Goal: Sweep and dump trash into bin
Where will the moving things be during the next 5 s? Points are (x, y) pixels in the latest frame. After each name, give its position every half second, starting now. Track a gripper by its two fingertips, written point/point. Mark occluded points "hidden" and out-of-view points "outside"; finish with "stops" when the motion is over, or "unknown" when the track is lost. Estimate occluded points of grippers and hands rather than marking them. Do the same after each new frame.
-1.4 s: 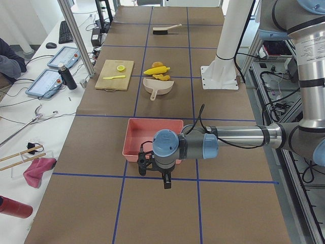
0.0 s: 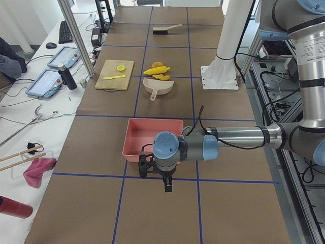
beige brush with black bristles: (165, 29) (165, 29) (165, 29) (165, 29) (165, 29) (165, 29) (163, 27) (161, 25) (159, 24) (157, 30) (158, 37)
robot's left gripper: (167, 186)/(166, 167) (167, 186)/(166, 166) (154, 172)/(157, 154) (138, 137)/(151, 126) (143, 103)/(158, 100) (146, 89)/(160, 88) (151, 86)/(164, 85) (152, 88)/(164, 89) (149, 90)/(161, 91) (147, 93)/(159, 93) (147, 96)/(158, 96)
robot's right gripper: (168, 1)/outside (171, 6)/(171, 3) (173, 17)/(173, 13) (174, 26)/(174, 22) (176, 30)/(175, 25) (177, 31)/(176, 26) (177, 31)/(176, 29) (176, 30)/(176, 28) (172, 26)/(172, 24) (169, 27)/(169, 25) (168, 36)/(168, 34)

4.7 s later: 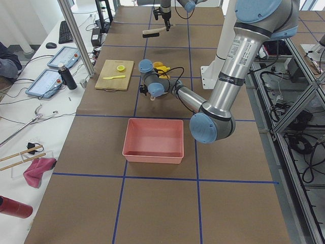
beige brush with black bristles: (156, 32) (160, 42) (163, 52) (163, 59) (163, 66) (164, 69) (166, 72) stops
yellow corn cob: (156, 70) (156, 70) (156, 70) (157, 72) (158, 73) (158, 76) (159, 79) (159, 81) (159, 82) stops
toy ginger root: (161, 77) (161, 77) (162, 77) (162, 78) (162, 78) (163, 80) (165, 82) (165, 83) stops
robot's left gripper: (147, 94)/(159, 95) (147, 96)/(158, 97) (147, 97)/(158, 97) (147, 97)/(159, 98) (147, 97)/(159, 98) (147, 97)/(159, 98) (147, 98)/(159, 98) (147, 99)/(158, 100) (148, 99)/(158, 99) (151, 99)/(158, 99) (153, 99)/(157, 100)
robot's right gripper: (170, 31)/(169, 29) (168, 41)/(168, 39) (176, 52)/(176, 50) (179, 57)/(179, 55) (176, 67)/(176, 65) (175, 72)/(175, 70) (177, 76)/(177, 74) stops

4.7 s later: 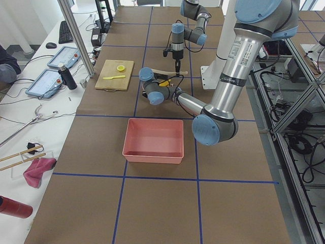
beige brush with black bristles: (167, 74) (166, 70) (164, 62) (163, 49) (161, 35) (160, 31) (161, 35) (161, 39) stops
beige dustpan: (158, 87) (158, 87) (156, 86) (150, 80) (145, 75) (143, 83) (144, 103) (145, 122) (148, 130) (152, 139) (155, 144)
yellow corn cob: (159, 84) (159, 84) (158, 82) (153, 75) (148, 67) (147, 75) (148, 95) (149, 114) (149, 122) (150, 129) (146, 136)
brownish toy potato: hidden hidden hidden hidden (131, 68) (132, 80) (133, 103) (134, 125) (135, 130) (137, 135) (139, 141)
toy ginger root: (165, 86) (165, 86) (164, 84) (159, 77) (155, 70) (154, 78) (156, 98) (157, 117) (158, 123) (159, 130) (160, 135)
robot's left gripper: (152, 99)/(157, 99) (153, 100)/(157, 100) (153, 98)/(157, 98) (152, 93)/(157, 93) (146, 85)/(151, 85) (143, 93)/(148, 91) (153, 118)/(158, 115) (160, 135)/(165, 132) (168, 147)/(173, 143) stops
robot's right gripper: (178, 78)/(179, 76) (179, 75)/(179, 73) (176, 57)/(176, 56) (171, 37)/(170, 36) (171, 30)/(171, 29) (174, 32)/(174, 31) (174, 36)/(174, 35) (173, 40)/(173, 39) (172, 42)/(172, 40) (172, 42)/(171, 37) (159, 30)/(160, 27)

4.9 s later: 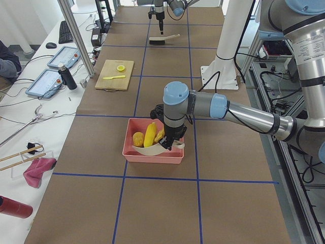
beige dustpan: (154, 145) (156, 143) (154, 129) (151, 111) (147, 92) (155, 88) (163, 83) (168, 80) (166, 82) (165, 83) (164, 84)
yellow corn cob: (150, 135) (136, 140) stops
brownish toy potato: (138, 139) (140, 148) (143, 149) stops
toy ginger root: (160, 135) hidden hidden (155, 141) stops
robot's left gripper: (170, 149)/(175, 145) (170, 147)/(176, 144) (169, 133)/(174, 130) (157, 113)/(163, 112) (155, 98)/(160, 98) (157, 87)/(161, 88) (163, 85)/(168, 85) (166, 88)/(170, 88) (163, 89)/(167, 89) (161, 89)/(165, 89) (160, 89)/(164, 89)
robot's right gripper: (163, 35)/(164, 31) (153, 16)/(153, 13) (158, 4)/outside (161, 6)/(160, 1) stops

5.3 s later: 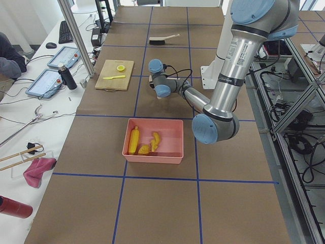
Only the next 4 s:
robot's left gripper: (159, 89)/(165, 89) (152, 87)/(164, 87) (135, 90)/(149, 89) (122, 127)/(135, 118) (128, 172)/(135, 155) (133, 184)/(136, 166) (138, 177)/(137, 158) (150, 179)/(148, 160) (152, 179)/(149, 161)
robot's right gripper: (161, 4)/(160, 0) (161, 4)/(160, 0) (161, 4)/outside (161, 4)/(160, 0) (162, 5)/(162, 0) (161, 4)/outside (161, 2)/outside outside outside

